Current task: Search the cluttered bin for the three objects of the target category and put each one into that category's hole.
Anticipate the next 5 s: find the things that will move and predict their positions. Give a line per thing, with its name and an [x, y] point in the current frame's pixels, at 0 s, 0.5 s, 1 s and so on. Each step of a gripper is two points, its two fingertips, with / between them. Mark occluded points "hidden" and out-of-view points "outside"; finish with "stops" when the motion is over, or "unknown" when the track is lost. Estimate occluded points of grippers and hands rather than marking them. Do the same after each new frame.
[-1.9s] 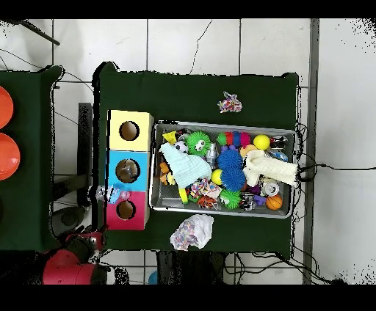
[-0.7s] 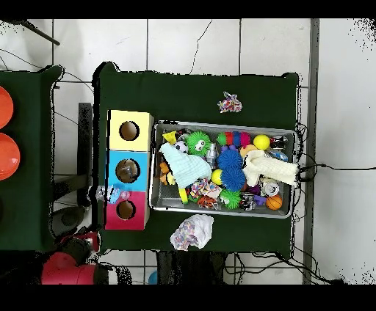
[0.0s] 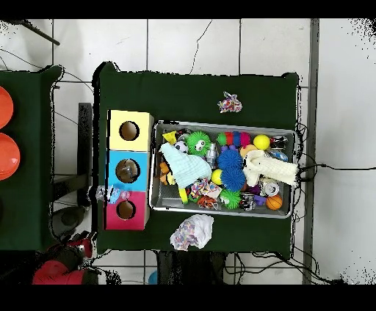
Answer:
gripper: [82, 233]/[94, 230] [81, 234]/[92, 231] [84, 233]/[87, 232] [85, 232]/[85, 232] [84, 231]/[84, 231] [75, 238]/[75, 238] [76, 246]/[76, 246] [74, 247]/[74, 247] [78, 247]/[78, 247] [85, 247]/[85, 247] [88, 247]/[88, 247]

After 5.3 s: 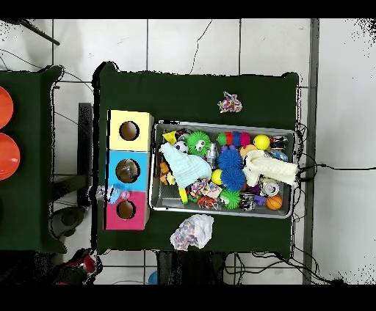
gripper: [90, 248]/[90, 248] [93, 248]/[93, 248] [95, 250]/[95, 250] [97, 251]/[97, 251] [99, 252]/[99, 252] [99, 253]/[99, 253] [96, 254]/[96, 254] [93, 255]/[93, 255] [90, 252]/[90, 252] [86, 249]/[86, 249] [84, 246]/[84, 246]

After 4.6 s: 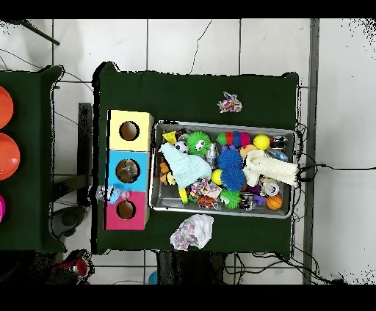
gripper: [85, 249]/[85, 249] [84, 246]/[84, 246] [85, 245]/[85, 245] [88, 241]/[88, 241] [88, 231]/[88, 231] [87, 224]/[87, 224] [90, 222]/[90, 222] [90, 222]/[90, 222] [85, 222]/[85, 222] [83, 220]/[83, 220] [86, 218]/[86, 218]

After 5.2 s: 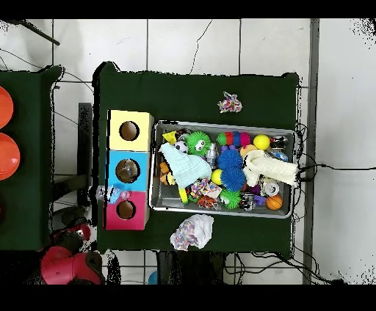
gripper: [84, 217]/[84, 217] [82, 217]/[82, 217] [82, 215]/[83, 215] [90, 216]/[90, 216] [98, 218]/[98, 218] [100, 221]/[100, 221] [98, 222]/[98, 222] [97, 221]/[97, 221] [95, 217]/[95, 217] [94, 217]/[94, 217] [97, 217]/[97, 217]

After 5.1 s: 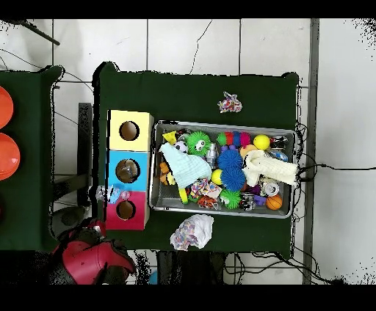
gripper: [97, 217]/[97, 217] [96, 216]/[96, 216] [91, 208]/[91, 208] [85, 209]/[96, 204] [85, 209]/[96, 204] [83, 211]/[94, 206] [66, 237]/[76, 231] [66, 256]/[77, 249] [75, 249]/[86, 244] [84, 239]/[96, 234] [89, 240]/[100, 236]

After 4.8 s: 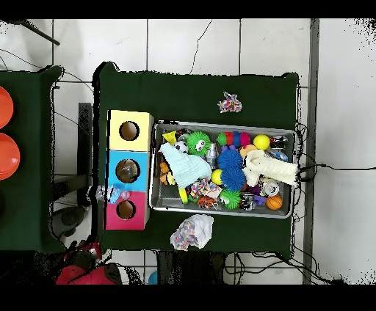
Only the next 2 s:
gripper: [87, 239]/[99, 234] [91, 242]/[102, 238] [91, 246]/[102, 241] [98, 249]/[108, 244] [103, 249]/[113, 245]

